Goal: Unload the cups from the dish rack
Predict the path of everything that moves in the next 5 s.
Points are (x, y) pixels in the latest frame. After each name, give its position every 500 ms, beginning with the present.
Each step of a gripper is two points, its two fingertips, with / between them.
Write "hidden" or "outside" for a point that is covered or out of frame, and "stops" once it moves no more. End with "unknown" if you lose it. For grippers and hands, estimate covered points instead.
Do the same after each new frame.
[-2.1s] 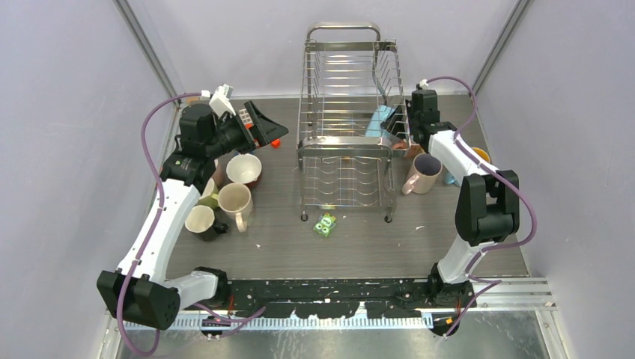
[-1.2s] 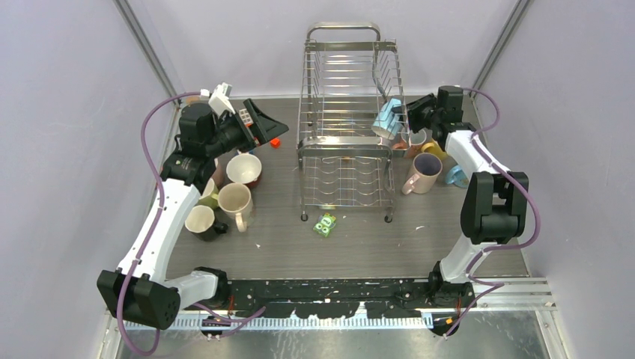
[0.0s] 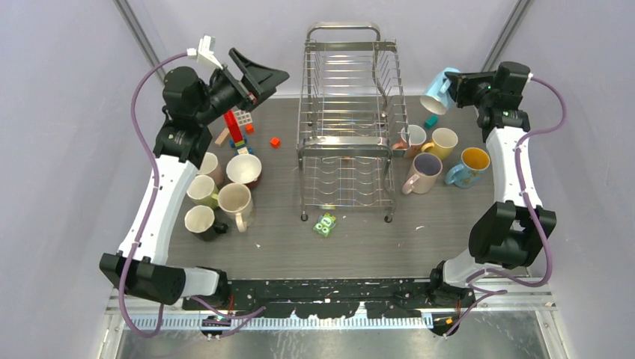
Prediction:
light blue mug: (440, 91) (455, 59) (471, 26) (431, 22) (401, 19) (392, 19) (380, 23) (368, 24) (368, 19) (353, 14) (310, 11)
robot's left gripper: (277, 89)/(288, 74) (314, 68)/(321, 51) (364, 62)/(370, 38) (383, 64)/(387, 38) (382, 53)/(380, 24) (376, 51)/(370, 20) (374, 39)/(365, 8) (371, 29)/(361, 8) (362, 18)/(361, 16) (351, 1)/outside outside
robot's right gripper: (446, 74)/(445, 79) (471, 31)/(469, 36) outside/(483, 3) outside outside outside outside/(387, 3) (377, 6)/(374, 11) (381, 11)/(378, 14) (399, 2)/(379, 24) (392, 33)/(388, 59)

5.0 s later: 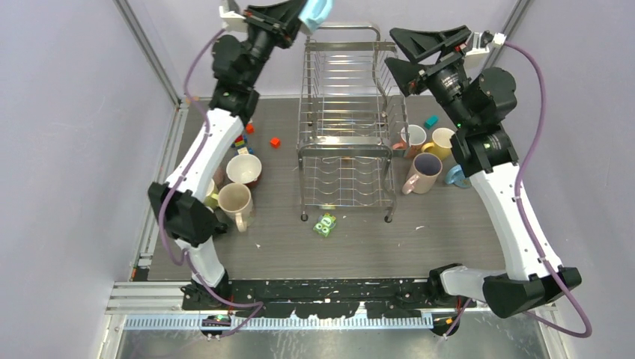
light blue mug: (315, 10) (242, 28) (238, 102) (257, 147) (268, 174) (272, 187) (273, 193) stops
robot's left gripper: outside (237, 25)/(237, 23) (239, 97)/(240, 95) (262, 144)/(265, 144) (277, 170)/(280, 170) (281, 186)/(284, 187) (282, 194)/(284, 195) (281, 196)/(285, 197) (279, 192)/(294, 196) (271, 181)/(298, 183) (249, 152)/(277, 147)
robot's right gripper: (392, 31)/(387, 58) (397, 64)/(411, 85) (406, 86)/(429, 105) (424, 94)/(449, 112) (425, 99)/(451, 117) stops

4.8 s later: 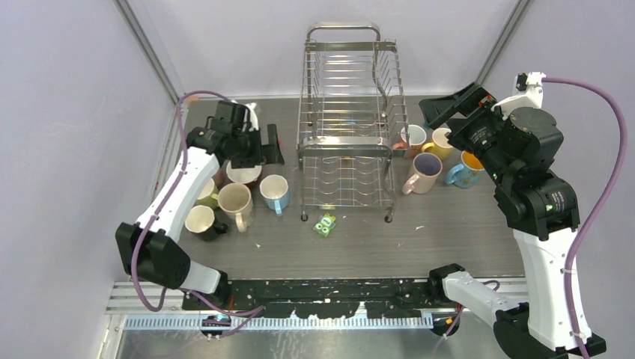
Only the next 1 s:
robot's left gripper: (256, 165)/(284, 162) (239, 128)/(268, 125) (237, 121)/(266, 120)

